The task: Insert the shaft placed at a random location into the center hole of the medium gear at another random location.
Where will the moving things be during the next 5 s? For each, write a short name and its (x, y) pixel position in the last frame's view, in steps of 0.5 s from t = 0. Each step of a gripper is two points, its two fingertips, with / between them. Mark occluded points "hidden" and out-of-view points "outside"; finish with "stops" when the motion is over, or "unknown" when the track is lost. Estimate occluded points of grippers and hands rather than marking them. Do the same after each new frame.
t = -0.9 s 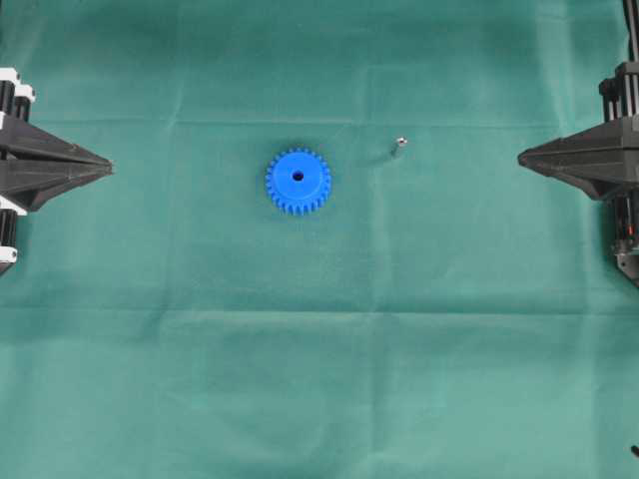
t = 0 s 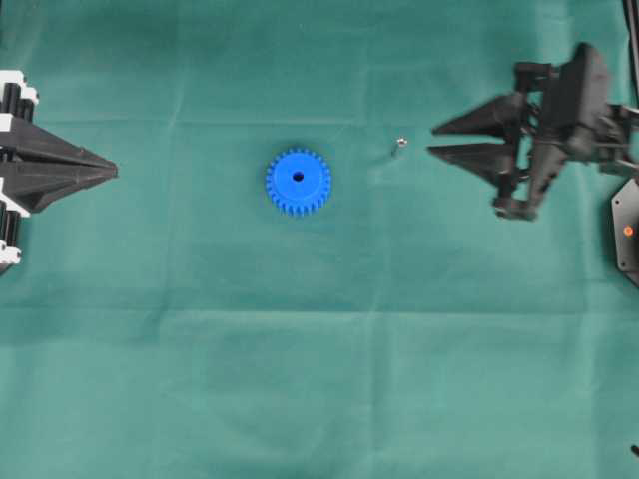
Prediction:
small metal shaft: (399, 148) (399, 148) (399, 148) (399, 146) (398, 139) (385, 134) (350, 139) (305, 153) (295, 157) stops
robot's right gripper: (421, 153)/(427, 121) (393, 163)/(407, 109) (391, 167)/(404, 117) (394, 146)/(396, 139) (397, 136)/(399, 127) (405, 121)/(407, 113) (339, 138)/(341, 129) (289, 148)/(290, 139) (289, 157)/(291, 149) (284, 156)/(286, 147) (282, 152)/(284, 144)

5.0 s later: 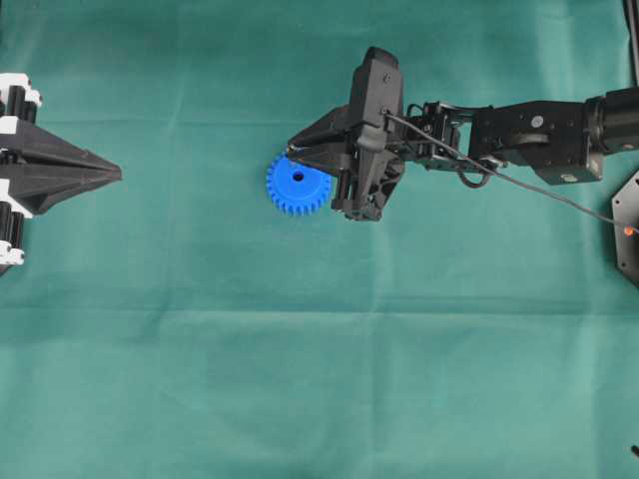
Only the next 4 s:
small metal shaft: (291, 156) (293, 162) (294, 167) (292, 170) (292, 168) (295, 166) (295, 167) (298, 173) (299, 176)
robot's right gripper: (282, 152)/(284, 143) (284, 160)/(286, 152) (281, 164)/(282, 155) (284, 169)/(286, 160) (284, 166)/(286, 158) (287, 162)/(289, 153) (285, 163)/(287, 155) (291, 176)/(293, 168) (290, 177)/(292, 169)

